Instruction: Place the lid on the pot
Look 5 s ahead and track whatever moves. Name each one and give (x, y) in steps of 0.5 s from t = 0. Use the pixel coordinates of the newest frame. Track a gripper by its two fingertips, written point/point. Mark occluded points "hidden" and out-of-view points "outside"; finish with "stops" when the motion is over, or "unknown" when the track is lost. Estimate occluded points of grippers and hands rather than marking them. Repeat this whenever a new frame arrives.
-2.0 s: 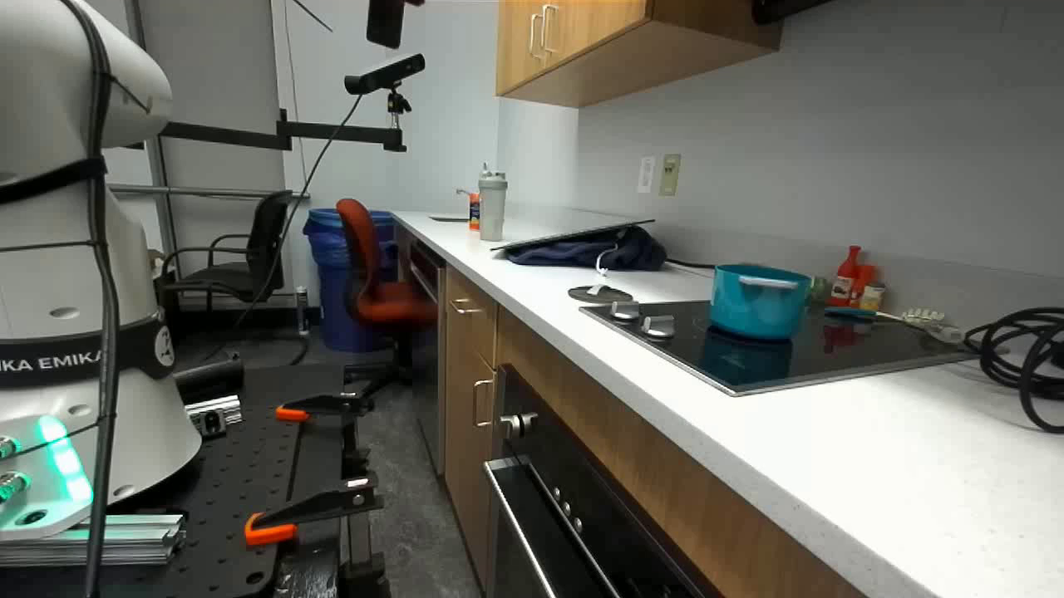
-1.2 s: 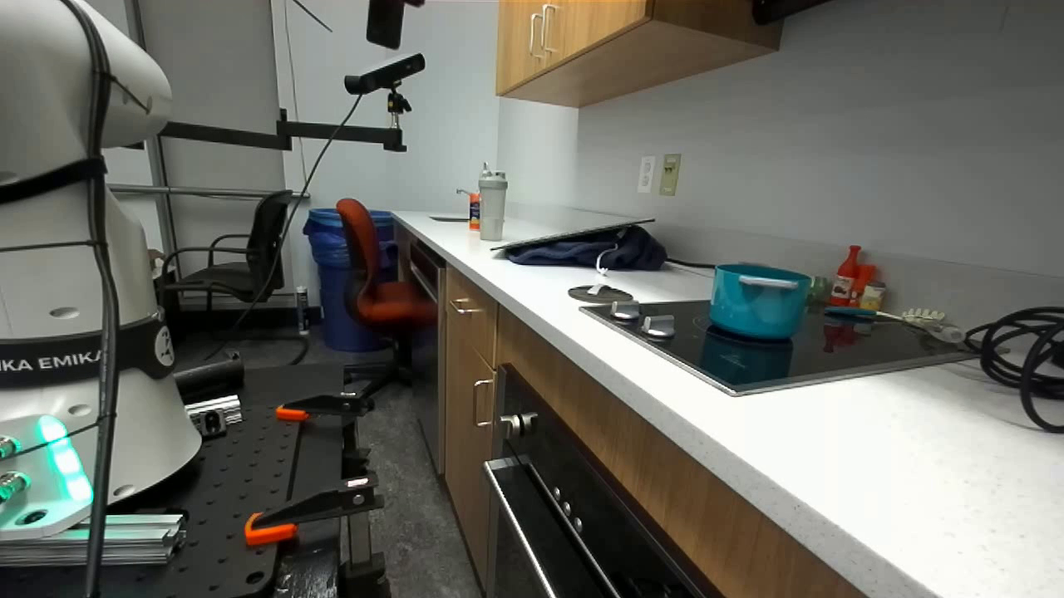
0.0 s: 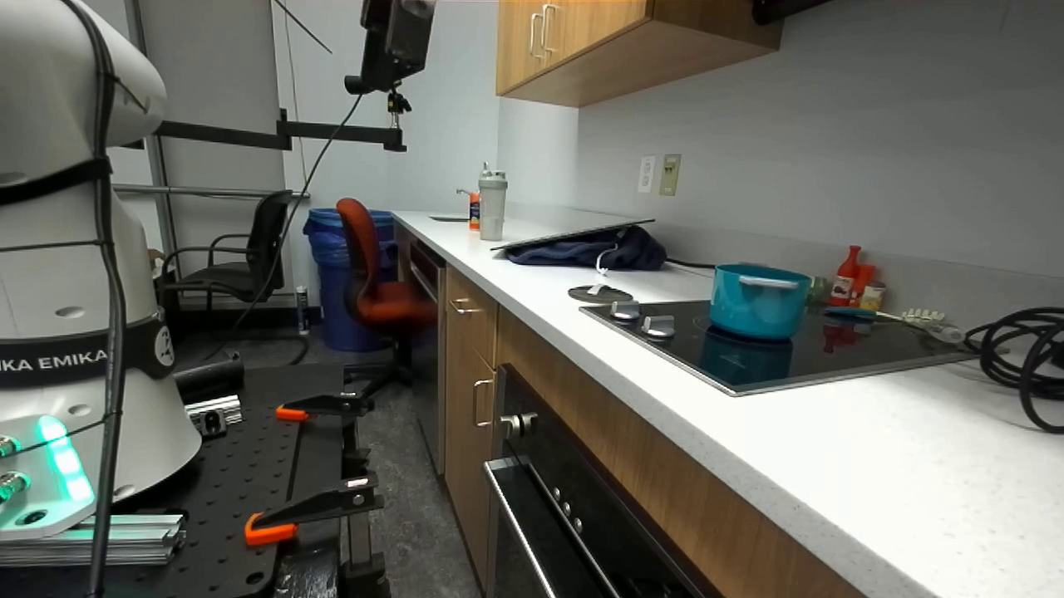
gripper: (403, 60)/(376, 88) (433, 123)/(390, 132) (460, 170)/(411, 168) (487, 196)/(434, 192) (504, 195)/(451, 193) (505, 195)/(451, 193) (509, 206)/(455, 203) (535, 221)/(482, 220) (555, 233)/(505, 230) (563, 242)/(517, 237) (578, 251)/(533, 246)

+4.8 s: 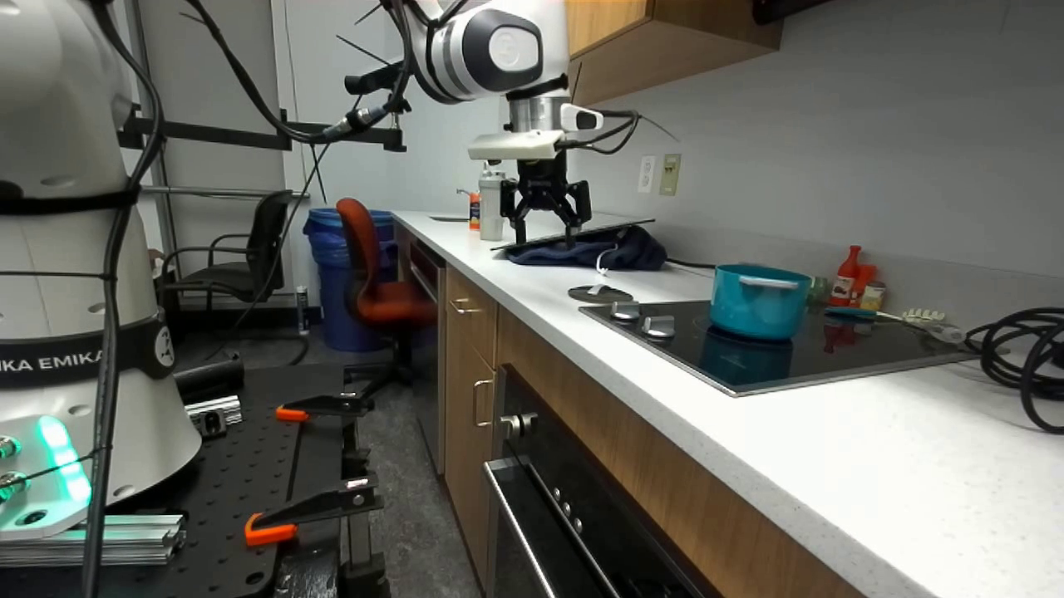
dark grey pot lid: (600, 294) (600, 294) (600, 294) (600, 294) (600, 294) (600, 294) (604, 294) (608, 289) (618, 268) (646, 246) (684, 236)
gripper: (570, 249)/(525, 244) (589, 253)/(544, 249) (601, 265)/(556, 259) (611, 276)/(566, 269) (614, 285)/(570, 277) (616, 292)/(581, 285) (611, 290)/(601, 288) (612, 288)/(605, 286) (620, 266)/(614, 265) (647, 237)/(640, 236) (683, 229)/(676, 228)

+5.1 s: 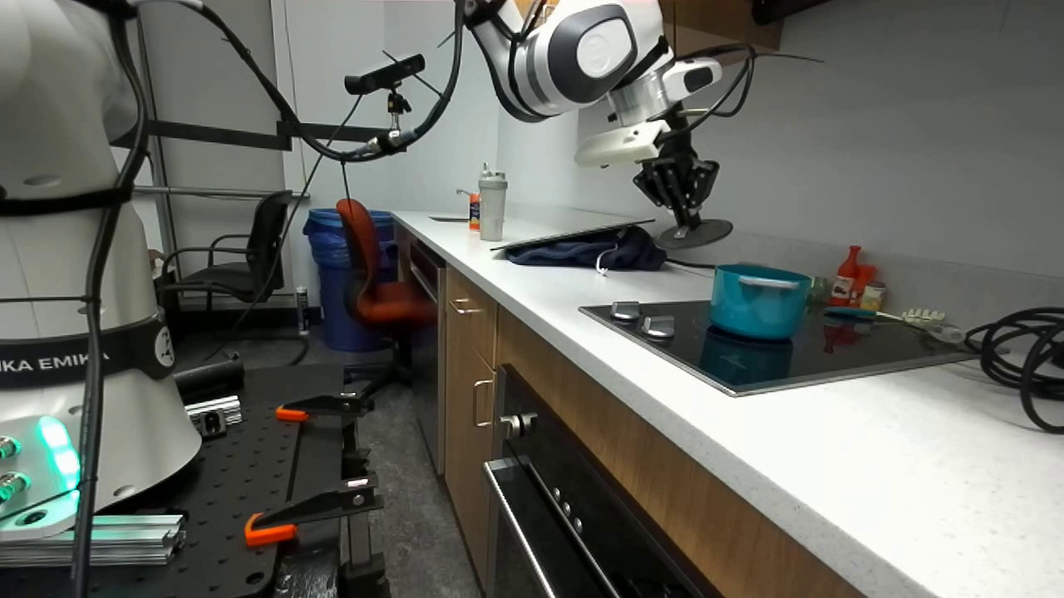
dark grey pot lid: (695, 234) (718, 234) (727, 245) (734, 251) (748, 255) (763, 250) (763, 247) (763, 250) (767, 262) (767, 269) (765, 271)
gripper: (694, 227)/(687, 227) (719, 226)/(711, 226) (729, 236)/(721, 236) (734, 241)/(726, 241) (747, 248)/(739, 248) (763, 240)/(755, 240) (764, 235)/(756, 235) (761, 243)/(753, 243) (770, 248)/(759, 248) (783, 250)/(742, 251) (785, 244)/(733, 246)

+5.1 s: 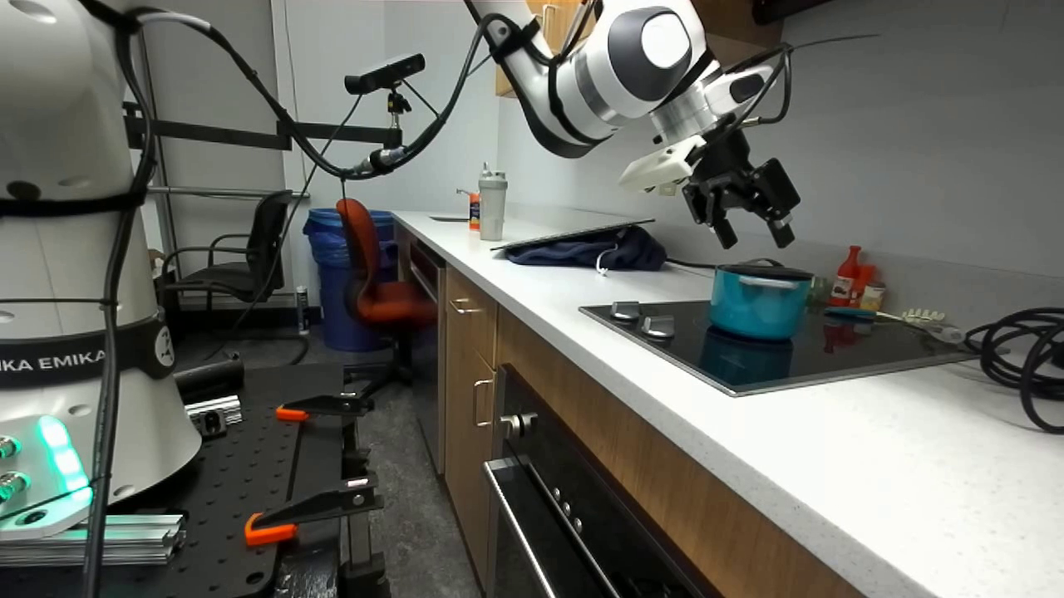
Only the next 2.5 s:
gripper: (784, 243)/(732, 245) (769, 244)/(719, 246) (743, 227)/(696, 232) (696, 223)/(655, 228) (626, 230)/(594, 230) (588, 214)/(562, 215)

